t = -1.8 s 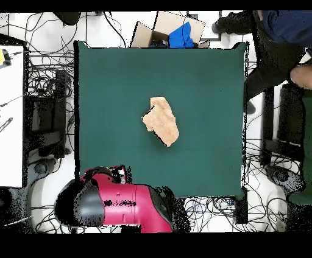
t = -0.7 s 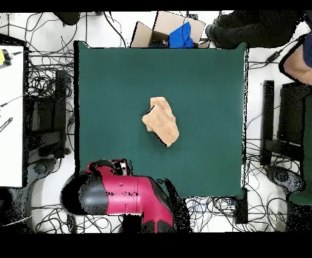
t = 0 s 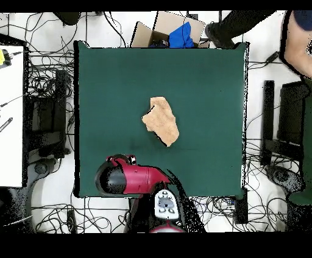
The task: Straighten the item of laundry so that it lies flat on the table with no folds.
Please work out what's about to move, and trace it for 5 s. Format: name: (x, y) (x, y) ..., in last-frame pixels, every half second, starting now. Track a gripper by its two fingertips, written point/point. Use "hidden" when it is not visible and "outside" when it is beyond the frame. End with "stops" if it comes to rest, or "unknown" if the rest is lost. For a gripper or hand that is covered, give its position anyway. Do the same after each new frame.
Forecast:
gripper: (122, 157)/(131, 156) (122, 165)/(131, 164) (122, 164)/(131, 163) (121, 161)/(130, 160) (120, 158)/(129, 157) (115, 155)/(125, 154) (112, 155)/(122, 154) (109, 153)/(119, 152) (107, 151)/(117, 149) (111, 149)/(113, 148) (112, 147)/(112, 147)

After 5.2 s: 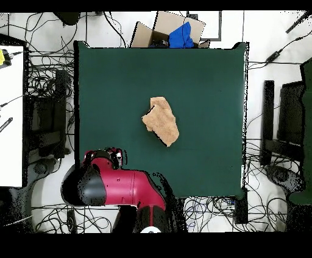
gripper: (112, 147)/(112, 147) (112, 148)/(112, 148) (112, 148)/(112, 148) (112, 148)/(112, 148) (112, 148)/(112, 148) (107, 149)/(118, 148) (107, 150)/(118, 148) (107, 150)/(118, 149) (107, 150)/(118, 149) (109, 150)/(119, 148) (114, 149)/(114, 149)

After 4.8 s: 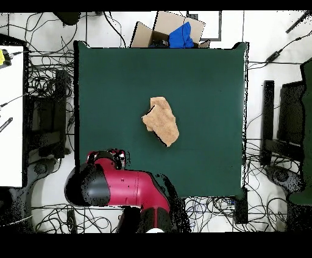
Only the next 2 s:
gripper: (115, 149)/(115, 149) (114, 148)/(114, 148) (114, 147)/(114, 147) (115, 147)/(115, 147) (112, 147)/(123, 146)

